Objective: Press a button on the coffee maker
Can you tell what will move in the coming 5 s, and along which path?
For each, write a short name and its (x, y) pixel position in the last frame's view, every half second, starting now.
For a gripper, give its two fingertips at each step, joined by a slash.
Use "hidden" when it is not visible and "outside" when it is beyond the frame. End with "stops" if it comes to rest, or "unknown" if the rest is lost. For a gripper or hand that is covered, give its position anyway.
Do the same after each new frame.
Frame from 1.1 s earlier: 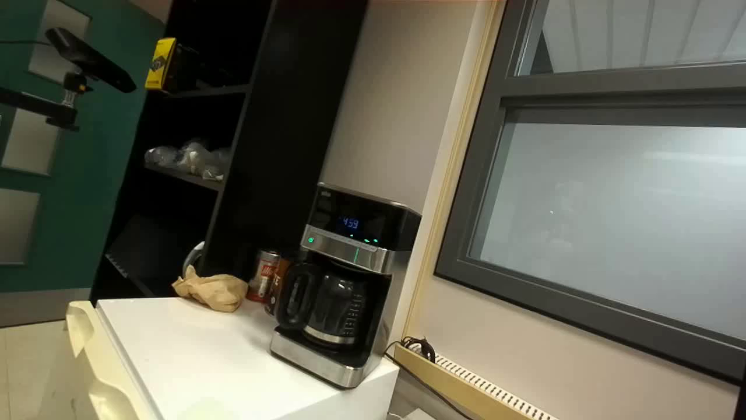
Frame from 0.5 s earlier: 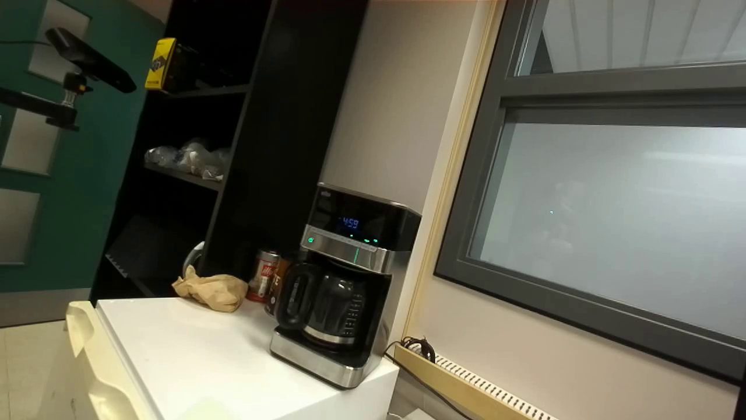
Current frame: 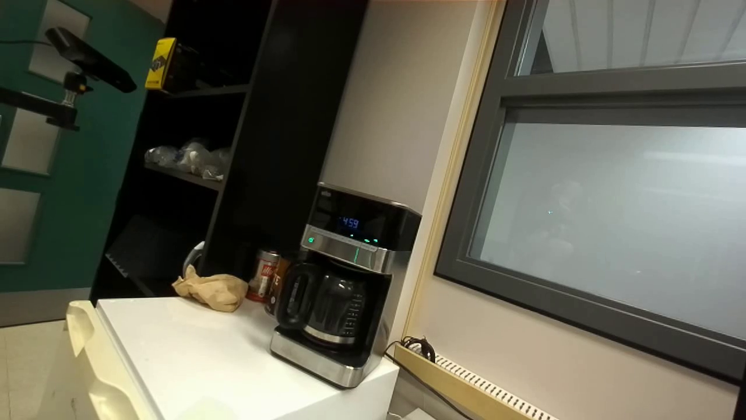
gripper: outside (219, 88)/(145, 85) (307, 145)/(232, 157) (341, 168)/(312, 179) (357, 186)/(356, 187) (356, 214)/(355, 214) (349, 241)/(348, 241) (351, 245)/(351, 245) stops

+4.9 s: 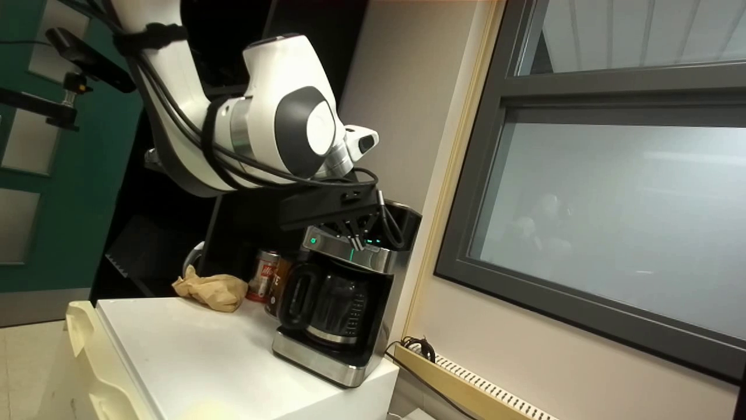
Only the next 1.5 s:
gripper: (359, 246)/(359, 246) (332, 242)/(332, 242) (292, 234)/(292, 234) (265, 230)/(265, 230)

